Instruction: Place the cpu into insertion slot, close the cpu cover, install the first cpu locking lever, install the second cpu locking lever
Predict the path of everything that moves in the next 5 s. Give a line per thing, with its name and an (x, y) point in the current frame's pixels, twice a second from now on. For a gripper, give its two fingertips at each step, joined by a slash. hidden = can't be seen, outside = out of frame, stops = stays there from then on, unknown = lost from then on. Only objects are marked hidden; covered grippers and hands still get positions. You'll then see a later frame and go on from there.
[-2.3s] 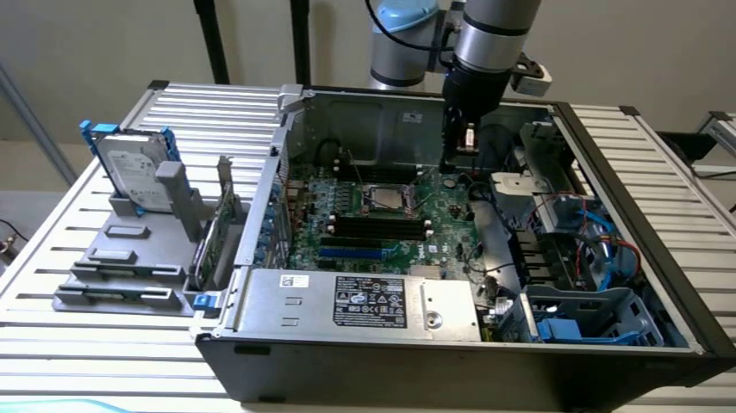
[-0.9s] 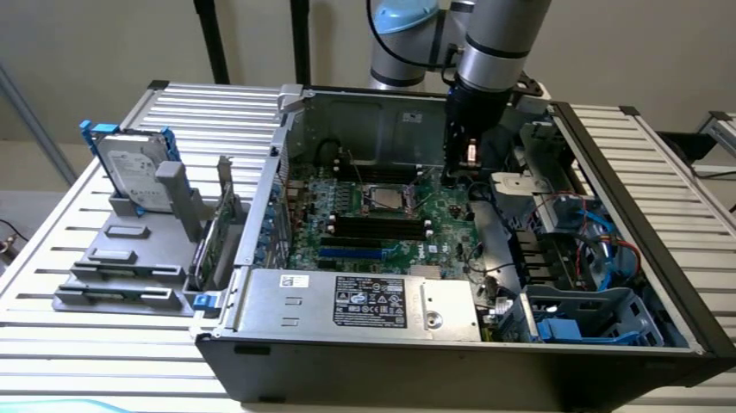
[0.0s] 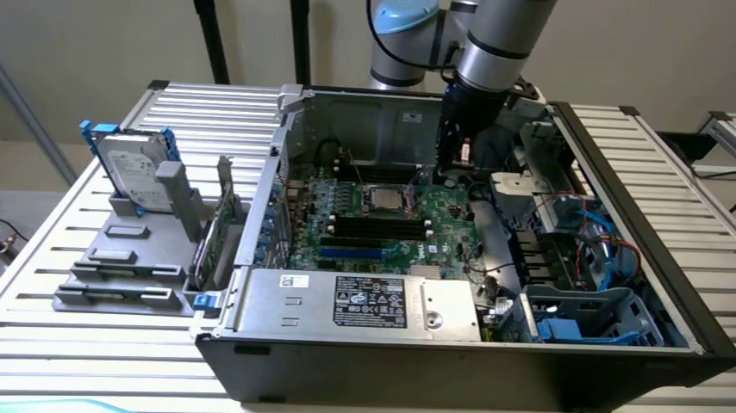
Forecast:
metal cpu cover: (419, 187) (412, 186) (402, 190) (389, 197) stops
gripper: (437, 185)/(437, 184) (427, 184)/(427, 184) (418, 184)/(417, 184) (408, 184)/(407, 183) (399, 184)/(399, 184) (390, 186)/(390, 186) (381, 189)/(381, 189) (370, 192)/(370, 191) (367, 195)/(367, 194) stops

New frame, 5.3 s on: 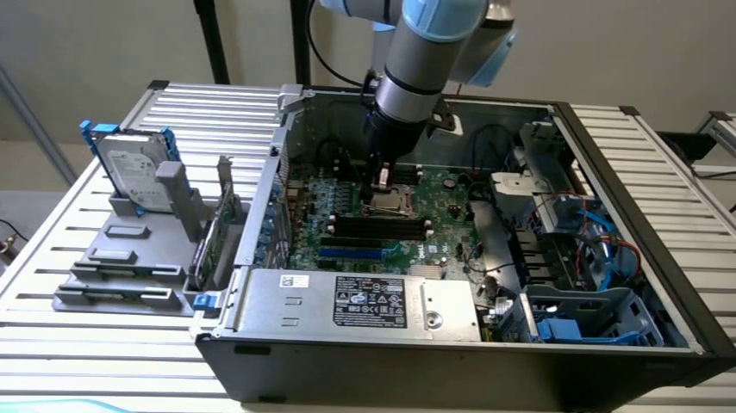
gripper: (365, 200)/(365, 200) (364, 202)/(364, 202) (364, 203)/(364, 203) (363, 200)/(363, 199) (358, 197)/(358, 196) (347, 196)/(347, 196) (344, 196)/(344, 196) (344, 196)/(344, 196) (344, 196)/(344, 196) (342, 196)/(342, 196) (335, 193)/(335, 193)

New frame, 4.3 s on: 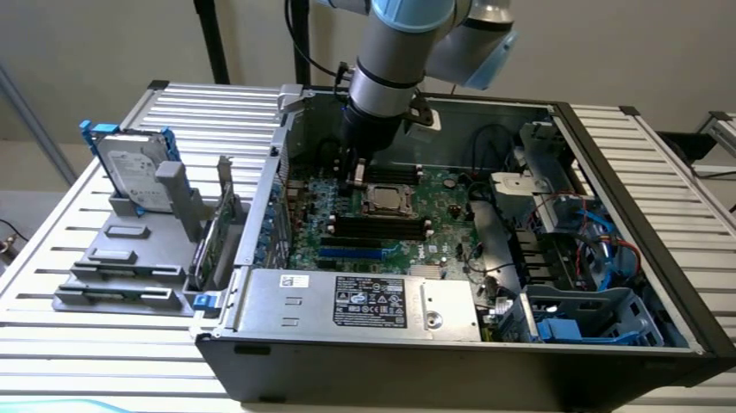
gripper: (344, 196)/(344, 196) (338, 195)/(338, 195) (333, 189)/(333, 189) (332, 185)/(332, 185) (333, 182)/(333, 182) (334, 181)/(334, 181) (335, 180)/(335, 180) (336, 179)/(337, 179) stops

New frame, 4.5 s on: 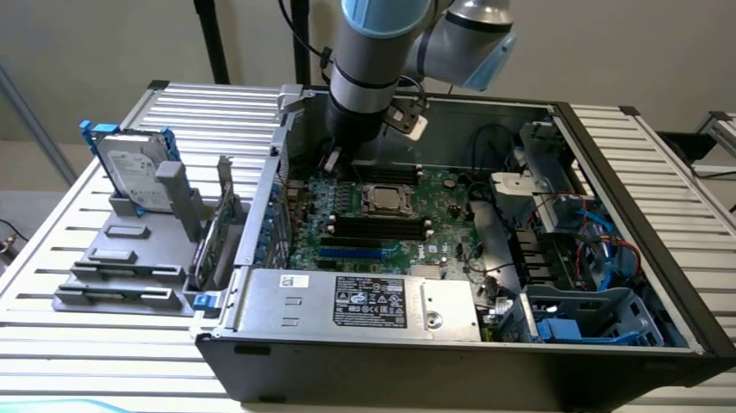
gripper: (339, 178)/(340, 177) (341, 176)/(341, 176) (342, 173)/(342, 173) (342, 169)/(342, 169) (341, 165)/(342, 165) (339, 162)/(339, 162) (336, 161)/(336, 160) (336, 159)/(336, 159) (337, 158)/(337, 158) (340, 157)/(341, 157) (347, 157)/(347, 157)

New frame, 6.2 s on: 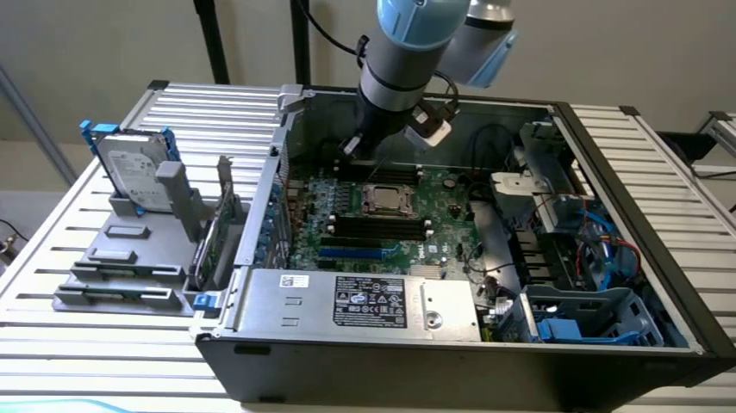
gripper: (364, 158)/(364, 157) (364, 159)/(365, 158) (364, 163)/(365, 163) (364, 168)/(364, 167) (365, 171)/(365, 171) (366, 174)/(366, 174) (366, 176)/(366, 176) (366, 177)/(366, 177) (367, 178)/(367, 178) stops

